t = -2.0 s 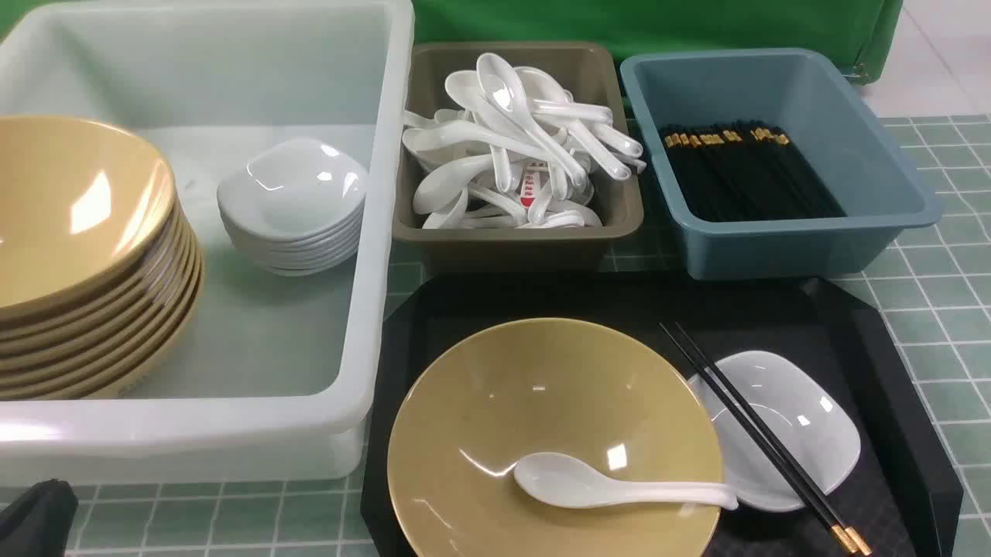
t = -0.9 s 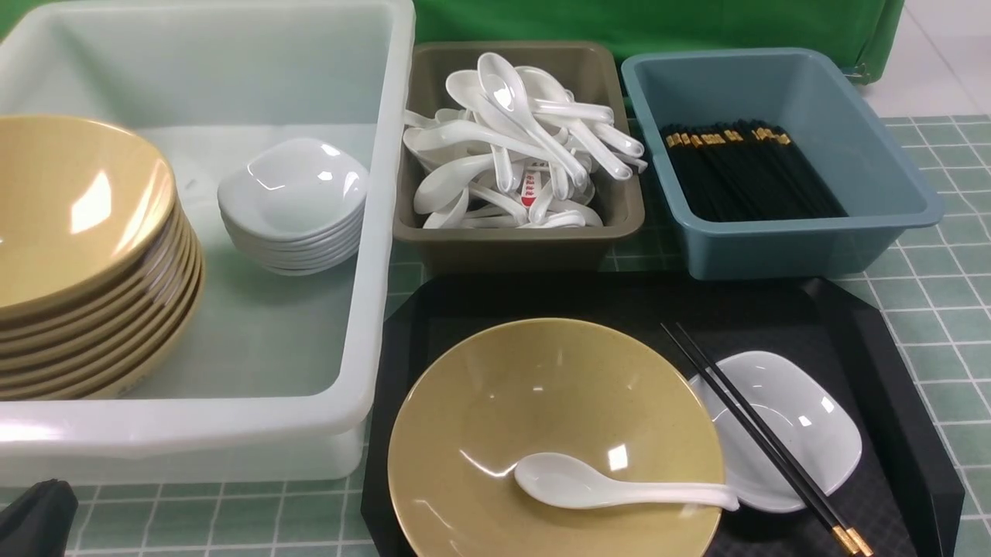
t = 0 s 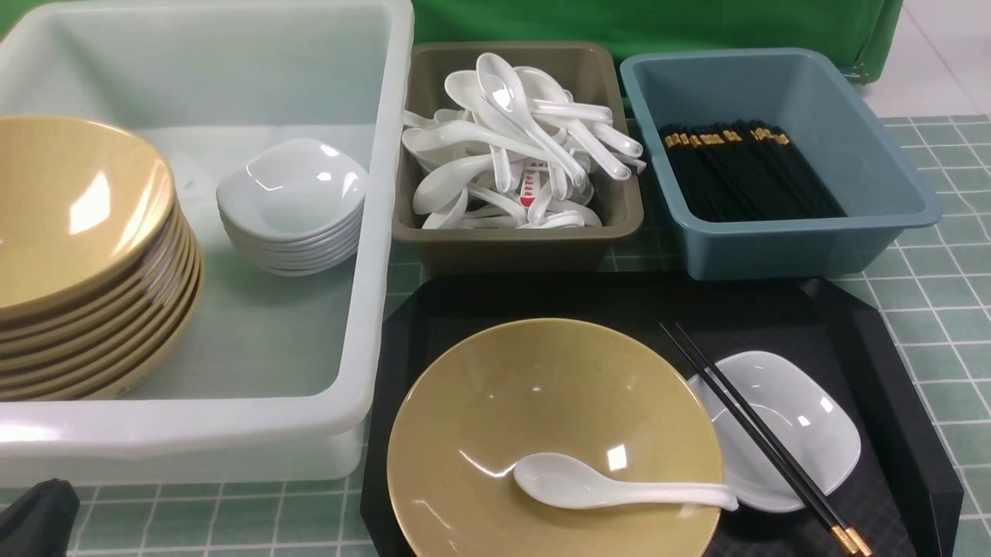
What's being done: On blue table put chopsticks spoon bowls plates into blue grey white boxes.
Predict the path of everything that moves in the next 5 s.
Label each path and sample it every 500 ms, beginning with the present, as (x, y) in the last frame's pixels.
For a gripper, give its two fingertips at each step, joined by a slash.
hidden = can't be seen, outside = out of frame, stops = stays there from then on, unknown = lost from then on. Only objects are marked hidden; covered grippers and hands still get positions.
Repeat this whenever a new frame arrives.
black chopsticks with gold ends: (765, 439) (765, 439) (765, 439) (765, 439) (765, 439) (788, 404) (807, 311) (768, 215) hidden hidden (753, 176)
white soup spoon: (616, 484) (616, 484) (616, 484) (616, 484) (616, 484) (616, 484) (616, 484) (616, 484) (616, 484) (616, 484) (616, 463)
robot's left gripper: (64, 503)/(64, 503) (102, 460)/(102, 460) (52, 366)/(53, 366) (209, 338)/(209, 338) (470, 351)/(470, 351) (480, 344)/(481, 344) (599, 99)/(599, 99) (613, 71)/(613, 71) (398, 223)/(398, 223) (339, 372)/(339, 373) (344, 360)/(344, 360)
robot's right gripper: outside outside outside (903, 419)/(906, 416) (747, 458)/(798, 422) (759, 450)/(774, 441) (765, 157)/(784, 151) (739, 107)/(767, 105) (666, 206)/(714, 166) (605, 510)/(622, 439) (611, 512)/(619, 469)

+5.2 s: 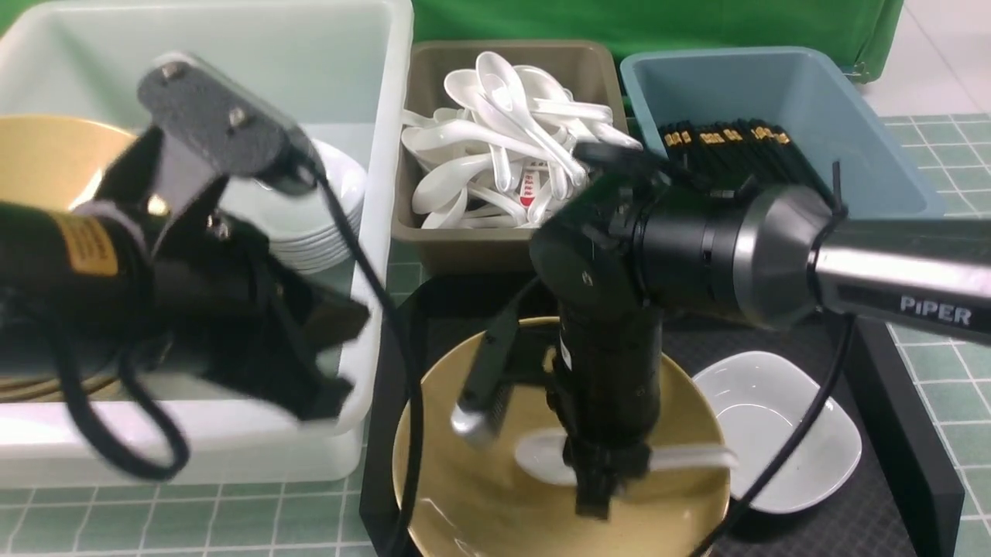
white soup spoon: (616, 456) (574, 244) (546, 110) (548, 118) (548, 119) hidden hidden hidden (548, 119) stops
large tan bowl: (561, 446) (561, 446) (561, 446) (561, 446) (570, 419) (391, 258) (135, 154) (46, 186) (40, 197) stops
small white dish: (771, 430) (771, 430) (771, 430) (771, 430) (771, 430) (771, 430) (771, 430) (771, 430) (771, 430) (771, 430) (649, 326)
robot's left gripper: (352, 319)/(352, 319) (235, 192)/(235, 192) (341, 234)/(350, 238) (477, 287)/(520, 332) (506, 365)/(514, 372) (359, 150)/(362, 151) outside outside (140, 82)/(243, 89) (626, 334)/(696, 366) (701, 406)/(717, 414)
robot's right gripper: (608, 497)/(614, 462) (494, 98)/(519, 75) (499, 47)/(565, 8) (618, 142)/(630, 131) (736, 243)/(739, 239) (538, 218)/(541, 211) (392, 243)/(395, 235) (419, 248)/(420, 240) (645, 239)/(648, 233) (968, 391)/(972, 386) (987, 406)/outside

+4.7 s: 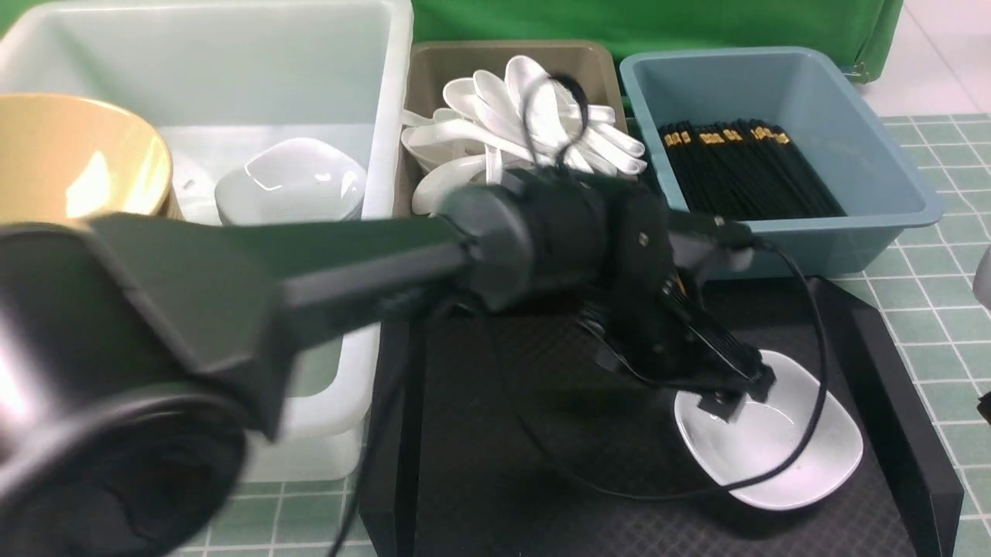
small white dish: (771, 430) (542, 236) (353, 89) (322, 131) (291, 173) (290, 184) stops
robot's left gripper: (674, 385)/(736, 410) (671, 335)/(673, 336) (198, 38)/(200, 38) (234, 120)/(237, 121) (204, 99)/(262, 117) outside (79, 343)/(79, 343) outside stops
robot's right gripper: outside (941, 357)/(946, 353) (636, 207)/(639, 202) (616, 213)/(620, 207) (621, 206)/(625, 199) (691, 233)/(696, 227) (866, 351)/(871, 343) (941, 359)/(946, 350) (925, 377)/(932, 366) outside outside

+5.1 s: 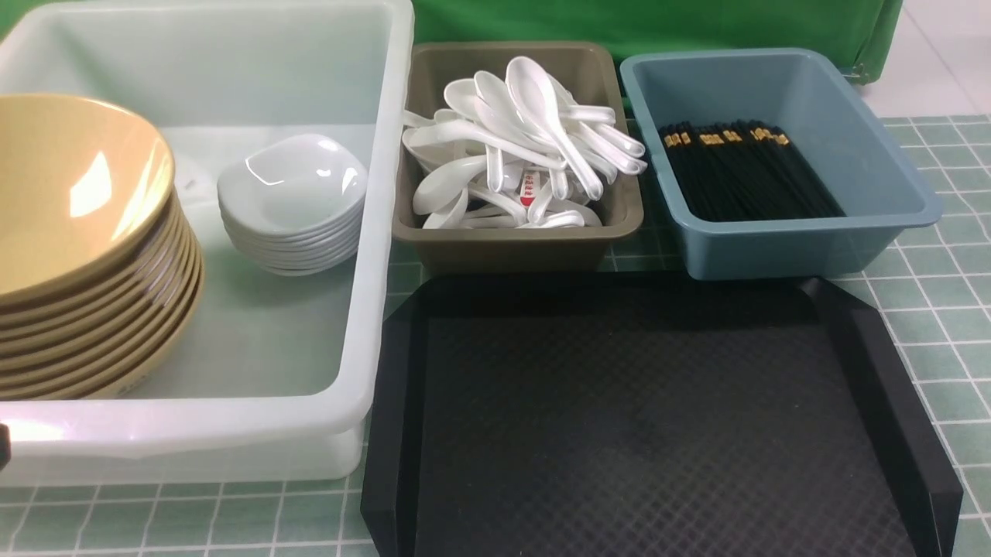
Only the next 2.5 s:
robot's left gripper: outside outside (49, 452)/(49, 452) (77, 504)/(77, 504) stops

